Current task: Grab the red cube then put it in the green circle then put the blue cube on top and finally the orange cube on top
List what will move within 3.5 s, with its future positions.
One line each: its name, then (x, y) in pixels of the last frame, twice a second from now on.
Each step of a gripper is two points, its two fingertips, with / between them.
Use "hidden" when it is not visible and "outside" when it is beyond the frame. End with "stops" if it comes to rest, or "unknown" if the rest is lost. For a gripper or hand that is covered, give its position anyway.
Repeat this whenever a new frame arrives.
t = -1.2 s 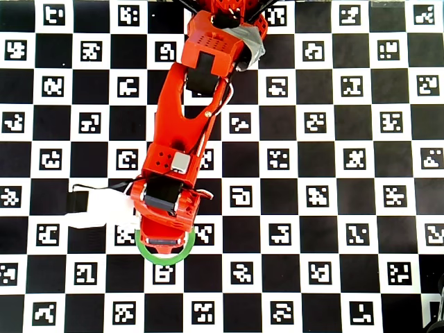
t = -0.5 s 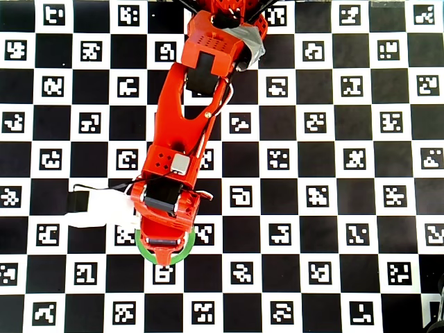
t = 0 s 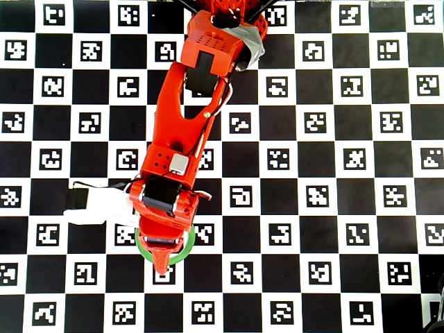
red robot gripper: (165, 223)/(162, 274) (162, 207)/(156, 254) (160, 173)/(155, 198) (179, 149)/(181, 155) (202, 142)/(208, 144) (212, 135)/(218, 136) (214, 128)/(220, 129) (214, 124)/(221, 125)

